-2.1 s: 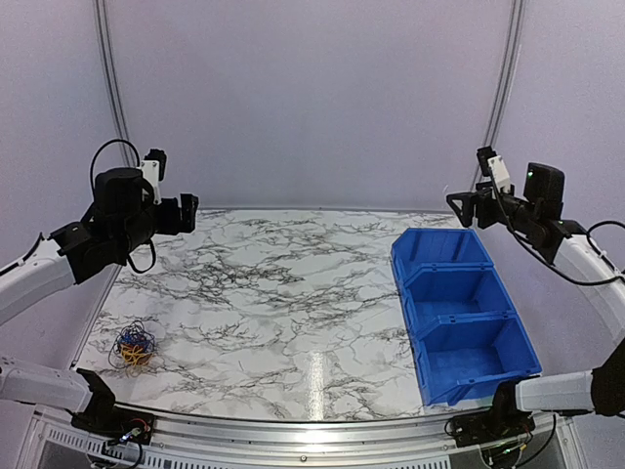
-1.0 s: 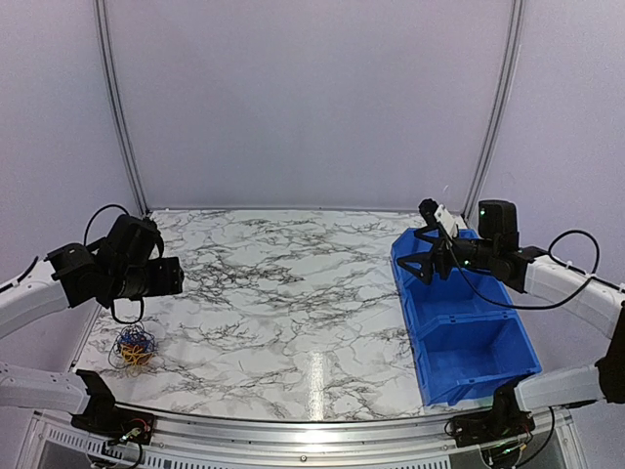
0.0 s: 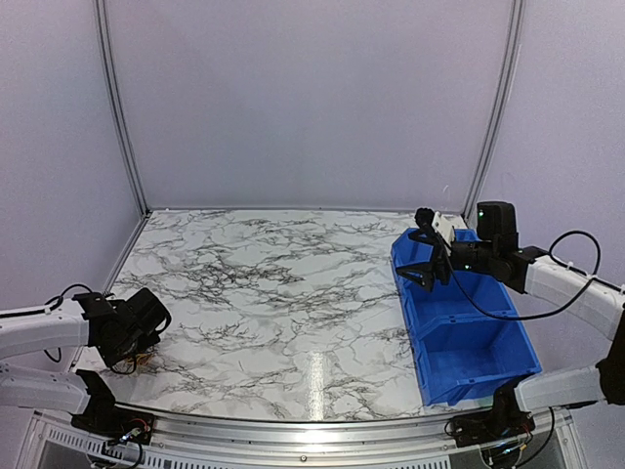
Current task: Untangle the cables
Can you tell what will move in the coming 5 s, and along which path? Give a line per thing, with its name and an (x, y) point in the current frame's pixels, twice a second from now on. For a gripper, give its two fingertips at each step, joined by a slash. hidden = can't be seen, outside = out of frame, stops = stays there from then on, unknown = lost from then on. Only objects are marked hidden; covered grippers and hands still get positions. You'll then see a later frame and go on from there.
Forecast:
tangle of red and yellow cables: (134, 350) (177, 344) (282, 351) (307, 357) stops
thin blue cable: hidden (184, 335) (290, 345) (314, 351) stops
thin blue cable: hidden (183, 336) (288, 347) (311, 353) stops
thin blue cable: hidden (186, 338) (291, 349) (315, 356) stops
robot's left gripper: (114, 349)/(145, 333) (173, 339)/(192, 331) (300, 345)/(324, 353) (296, 297)/(334, 316) (255, 311)/(286, 322) (248, 334)/(280, 341) (251, 336)/(282, 341) (253, 338)/(284, 342) (268, 334)/(298, 338) (272, 340)/(302, 345) (283, 338)/(311, 342)
robot's right gripper: (397, 270)/(409, 237) (397, 271)/(409, 237) (397, 270)/(410, 236) (384, 284)/(388, 250) (333, 324)/(331, 311) (332, 344)/(329, 332) (329, 349)/(326, 339) (324, 344)/(322, 336) (324, 342)/(322, 337) (324, 343)/(323, 339) (319, 336)/(319, 336)

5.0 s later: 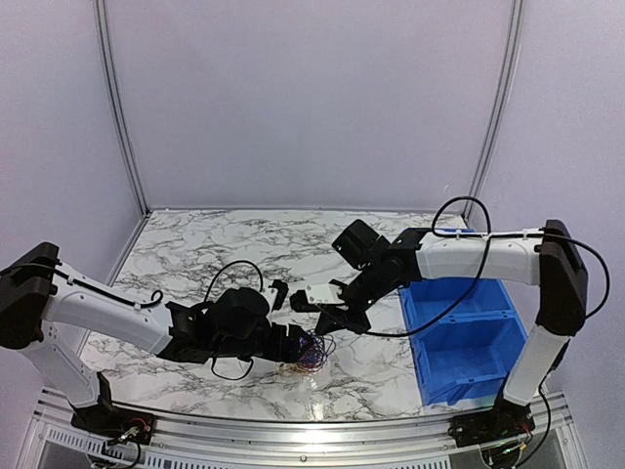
thin blue cable: (313, 347) (313, 321) (319, 245) (343, 218) (323, 282) (312, 298) (302, 294) (276, 281) (255, 270) (191, 125) (211, 130)
robot's left gripper: (285, 337)/(312, 341) (305, 344)/(314, 346) (309, 349)/(312, 350) (296, 349)/(305, 351) (251, 266)/(271, 274) (299, 257)/(319, 266) (311, 262)/(312, 263) (250, 240)/(250, 240) (219, 238)/(220, 238) (185, 96)/(186, 96) (165, 38)/(165, 38)
robot's right gripper: (318, 333)/(318, 333) (303, 272)/(303, 272) (342, 144)/(342, 144) (376, 141)/(376, 141) (348, 233)/(348, 233) (324, 249)/(324, 249) (323, 249)/(323, 249) (313, 313)/(315, 289) (303, 356)/(303, 339) (305, 362)/(305, 348) (310, 361)/(309, 343)

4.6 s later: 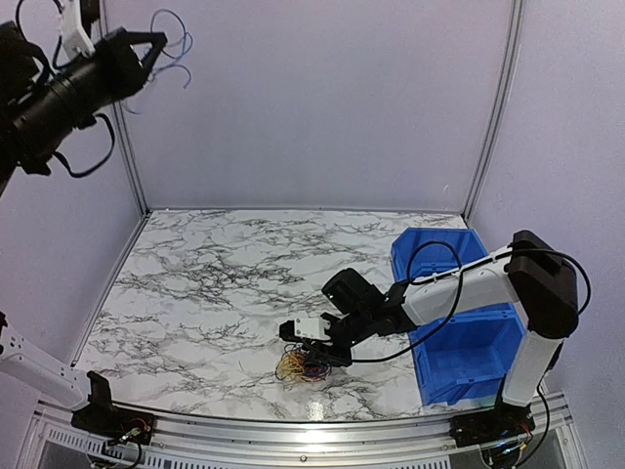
thin blue cable: (163, 59) (229, 156) (234, 262) (271, 257) (309, 251) (372, 234) (421, 249) (442, 256) stops
robot's left gripper: (164, 39)/(164, 39) (201, 92)/(202, 92) (249, 221)/(250, 221) (274, 242)/(274, 242) (267, 242)/(287, 253) (237, 239)/(271, 257) (235, 243)/(269, 261) (241, 284)/(273, 297) (264, 317)/(288, 326) (272, 336)/(290, 349) (283, 346)/(292, 355)
robot's right gripper: (306, 365)/(305, 350) (312, 348)/(311, 327) (321, 259)/(323, 231) (292, 257)/(292, 237) (298, 243)/(298, 243) (399, 175)/(399, 175) (444, 205)/(447, 203) (436, 224)/(450, 210) (361, 317)/(360, 298) (339, 366)/(331, 344) (337, 364)/(329, 343)

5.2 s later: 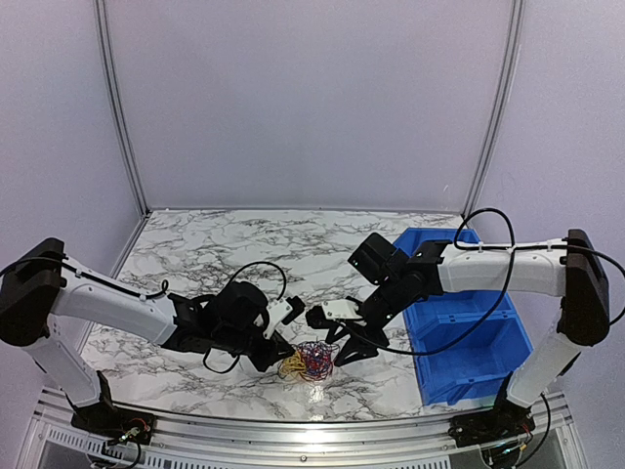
thin blue cable: (309, 358) (306, 356) (299, 351) (276, 312) (228, 242) (170, 189) (222, 263) (248, 298) (255, 303) (273, 213) (357, 181)
thin blue cable: (316, 359) (317, 359) (315, 359) (311, 354) (308, 349) (311, 348) stops
robot's left gripper: (289, 349)/(293, 352) (290, 346)/(290, 346) (276, 336)/(276, 337) (250, 281)/(250, 281) (168, 142)/(168, 142) (116, 55)/(116, 55) (203, 200)/(203, 200) (222, 241)/(223, 241) (228, 241)/(228, 241) (216, 256)/(234, 262) (214, 265)/(235, 272)
robot's right gripper: (336, 364)/(329, 342) (314, 351)/(313, 328) (311, 357)/(313, 345) (308, 353)/(309, 350) (307, 351)/(307, 348) (313, 347)/(314, 341) (311, 294)/(313, 273) (278, 251)/(281, 220) (253, 263)/(255, 255) (292, 144)/(292, 144) (378, 104)/(378, 103)

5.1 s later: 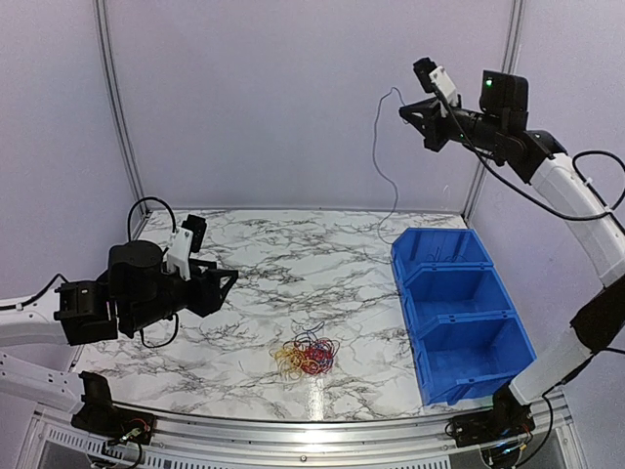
thin blue cable: (386, 181) (428, 199) (437, 226) (433, 241) hidden hidden hidden hidden (433, 254) hidden hidden
thin blue cable: (313, 346) (313, 346) (313, 346) (313, 346) (313, 346) (313, 346) (313, 346) (313, 346) (310, 337) (300, 310) (301, 310)
robot's left gripper: (215, 266)/(236, 274) (219, 270)/(241, 278) (216, 279)/(237, 288) (216, 281)/(238, 290) (221, 284)/(243, 294) (256, 317)/(275, 325) (275, 327)/(293, 332) (256, 318)/(276, 321) (263, 321)/(281, 324) (282, 309)/(298, 315) (280, 301)/(298, 303)
robot's right gripper: (400, 113)/(400, 113) (464, 135)/(464, 135) (455, 204)/(455, 204) (448, 238)/(449, 237) (450, 239)/(461, 233) (395, 264)/(400, 251) (342, 329)/(341, 315) (321, 334)/(318, 316) (317, 318)/(317, 318) (307, 288)/(307, 288) (307, 291)/(307, 291)

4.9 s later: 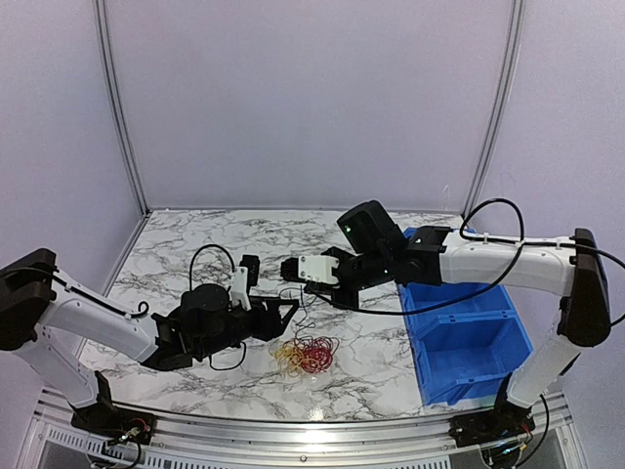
thin blue cable: (301, 311) (301, 307) (301, 302) (303, 298) (304, 281) (300, 265) (340, 245) (380, 224) (406, 232) (427, 249) (428, 254)
robot's left gripper: (281, 302)/(298, 304) (274, 302)/(287, 302) (289, 317)/(307, 318) (304, 315)/(308, 315) (273, 317)/(273, 317) (215, 293)/(215, 293) (210, 290)/(220, 290) (226, 290)/(243, 292) (228, 293)/(246, 295) (223, 303)/(241, 304) (229, 313)/(249, 316)
robot's right gripper: (307, 291)/(307, 291) (309, 287)/(309, 287) (310, 284)/(310, 284) (310, 283)/(310, 283) (342, 247)/(342, 247) (368, 241)/(368, 241) (379, 232)/(379, 232) (423, 185)/(423, 185) (459, 171)/(459, 171) (440, 242)/(449, 235) (433, 211)/(442, 203)

